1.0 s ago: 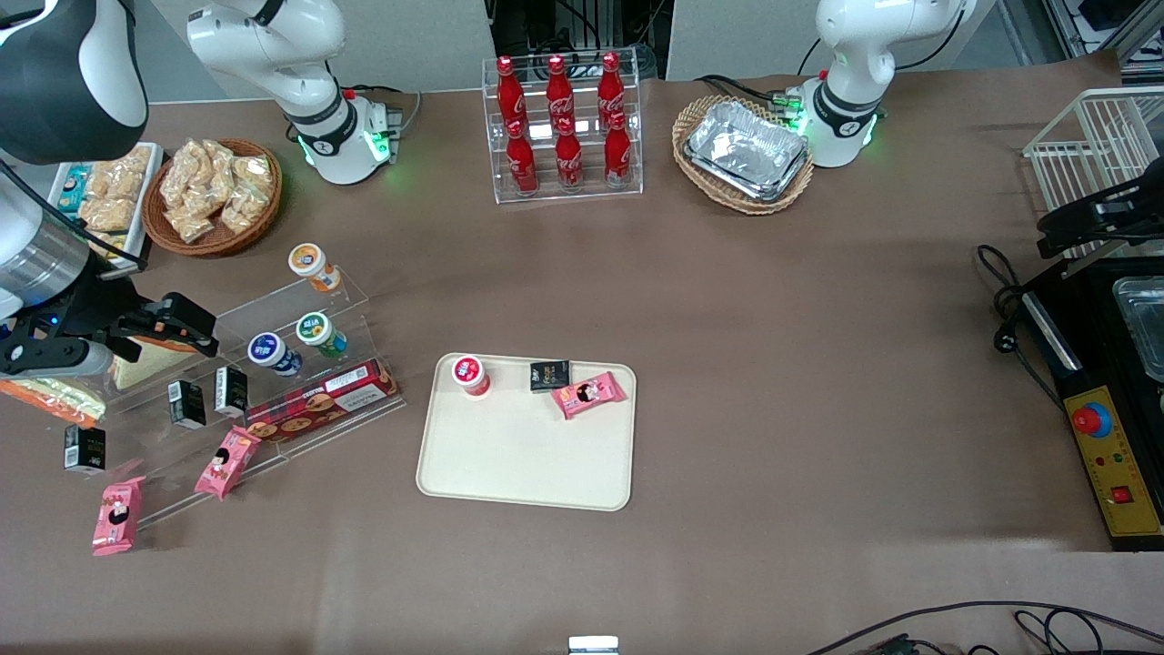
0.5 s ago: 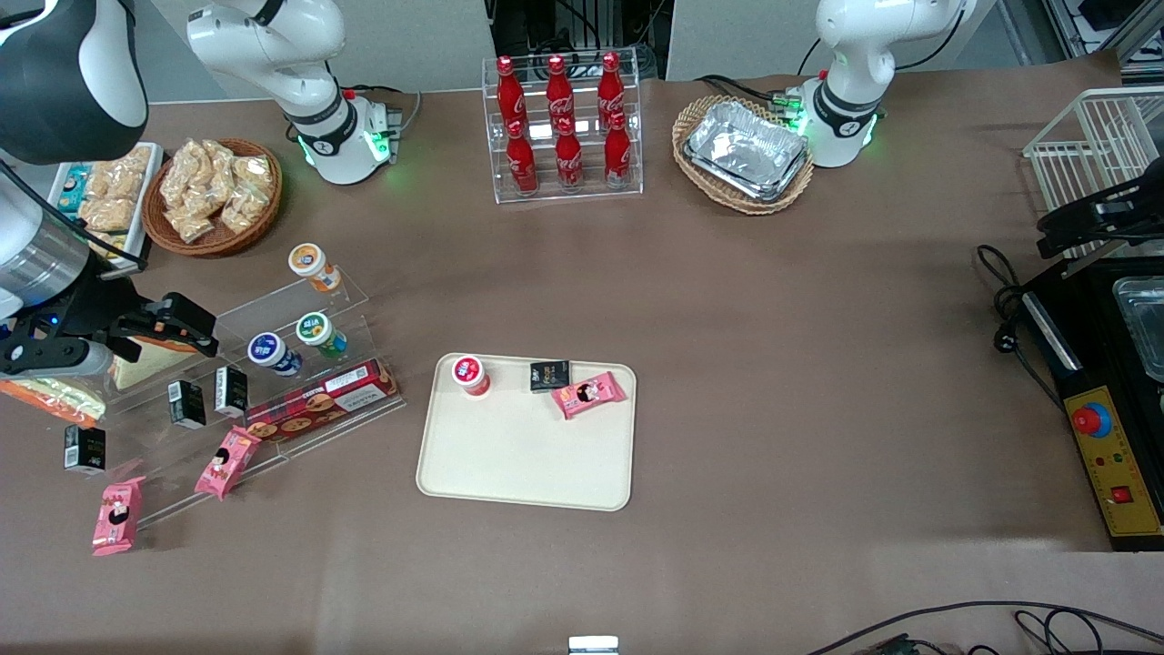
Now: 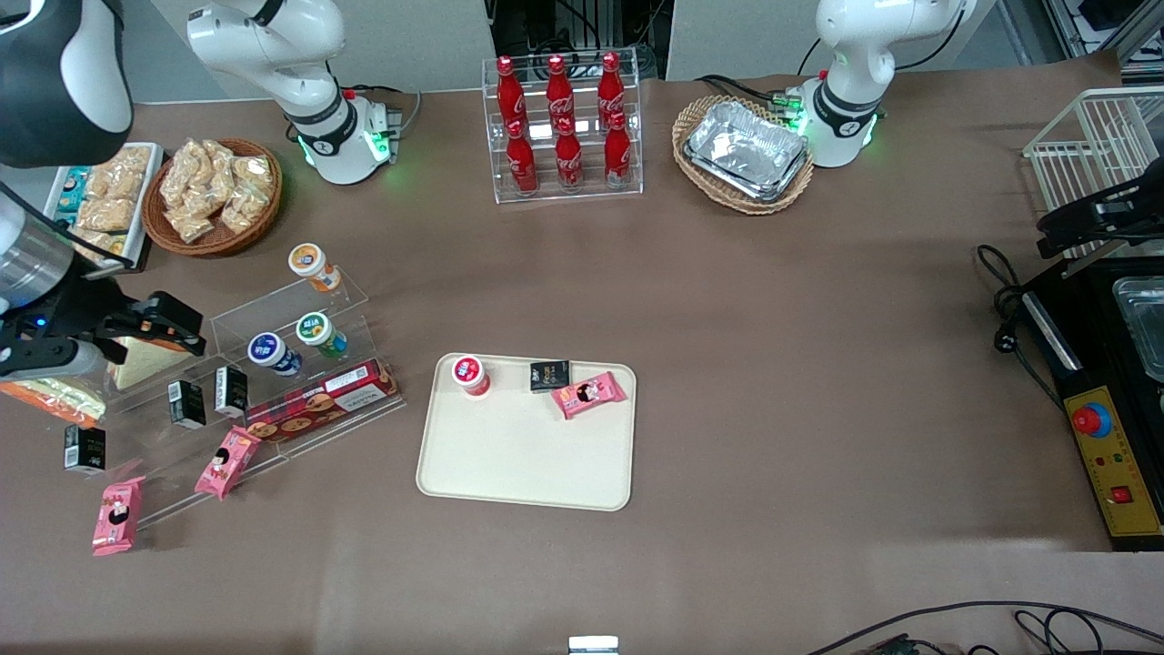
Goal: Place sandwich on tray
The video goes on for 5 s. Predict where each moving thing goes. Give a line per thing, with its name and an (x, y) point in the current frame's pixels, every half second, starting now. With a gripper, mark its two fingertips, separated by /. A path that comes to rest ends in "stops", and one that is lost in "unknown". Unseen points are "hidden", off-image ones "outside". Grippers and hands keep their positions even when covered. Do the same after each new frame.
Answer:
wrapped long sandwich: (49, 389) (49, 389) (49, 389) (49, 389) (49, 389) (49, 389) (49, 389) (49, 389) (49, 390) (46, 394) (60, 412)
black two-finger gripper: (204, 346)/(125, 355) (136, 346)/(54, 365) (91, 333)/(20, 364) (46, 319)/(3, 358) (24, 317)/(0, 361) (19, 340)/(0, 383) (31, 354)/(1, 395) (41, 350)/(5, 397) (49, 357)/(15, 397) (36, 370)/(19, 392) (42, 389)/(30, 411)

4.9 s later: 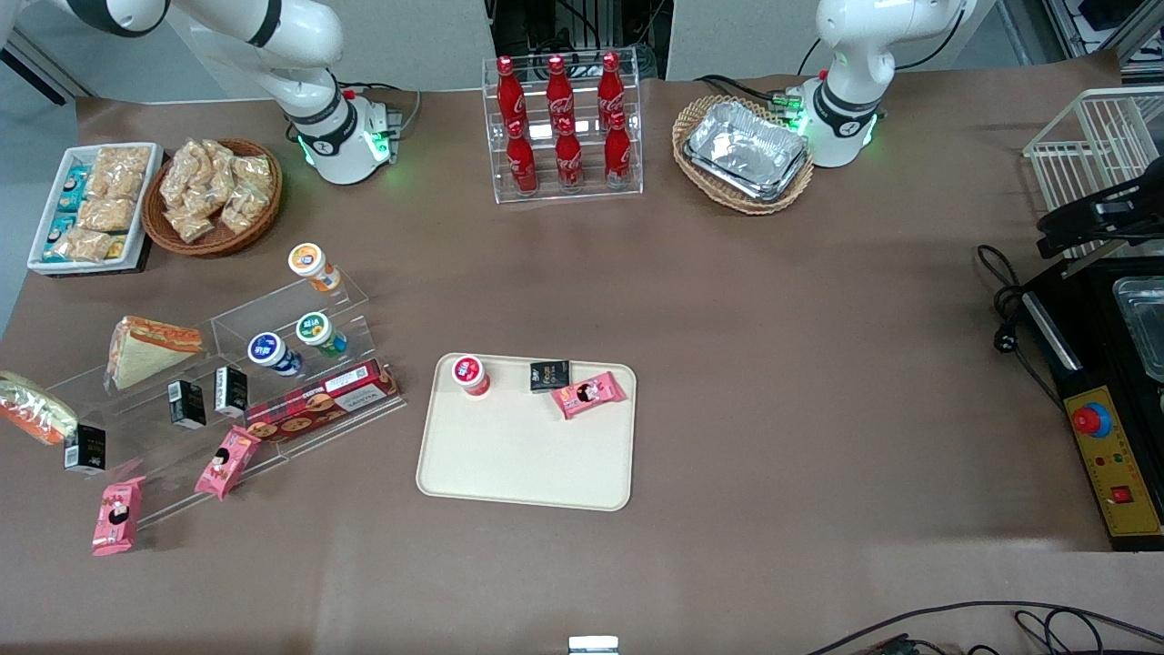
wrapped long sandwich: (27, 406) (154, 428) (338, 432) (437, 449) (504, 458) (515, 457) stops
black two-finger gripper: (9, 382)/(0, 404) (137, 404)/(120, 426) (333, 409)/(315, 434) (439, 431)/(424, 455) (510, 445)/(497, 467) (524, 441)/(504, 471) (510, 424)/(481, 464) (473, 398)/(444, 436) (436, 371)/(407, 408) (358, 344)/(312, 377) (280, 330)/(219, 366)

